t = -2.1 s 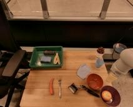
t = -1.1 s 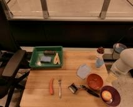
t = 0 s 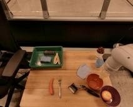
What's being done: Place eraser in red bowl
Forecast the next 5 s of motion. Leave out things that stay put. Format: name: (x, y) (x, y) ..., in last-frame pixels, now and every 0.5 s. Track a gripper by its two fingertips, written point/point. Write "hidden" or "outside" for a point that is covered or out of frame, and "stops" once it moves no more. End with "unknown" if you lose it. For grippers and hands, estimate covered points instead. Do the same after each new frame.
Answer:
robot's right gripper: (101, 78)/(104, 66) (87, 69)/(90, 58) (73, 65)/(74, 53) (73, 65)/(75, 53) (66, 61)/(70, 50) (53, 56)/(58, 47) (49, 55)/(55, 46) (48, 55)/(53, 47) (48, 55)/(52, 47) (48, 54)/(51, 45) (48, 54)/(49, 45)

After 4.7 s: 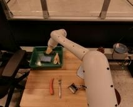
black eraser: (50, 52) (50, 52) (50, 52) (50, 52) (50, 53) (50, 53) (49, 53) (48, 53) (48, 52) (49, 47) (56, 51)
robot's right gripper: (47, 54)/(49, 45) (48, 54)/(49, 45) (49, 55)/(51, 47) (50, 56)/(52, 48) (52, 57)/(53, 49) (52, 57)/(53, 49) (52, 58)/(53, 49) (50, 57)/(51, 52) (50, 54)/(50, 53) (51, 49)/(51, 48) (57, 51)/(57, 50)

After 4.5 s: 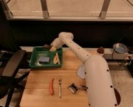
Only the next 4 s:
black eraser: (49, 47) (56, 51) (63, 55) (66, 58) (67, 59) (72, 64) (83, 68) (94, 73) (97, 77)
robot's right gripper: (51, 49)/(51, 48) (57, 51)/(57, 50) (66, 57)/(66, 56) (69, 59)/(69, 59) (69, 60)/(69, 59) (75, 66)/(76, 65) (86, 70)/(87, 69) (96, 79)/(98, 73) (99, 84)/(103, 74)

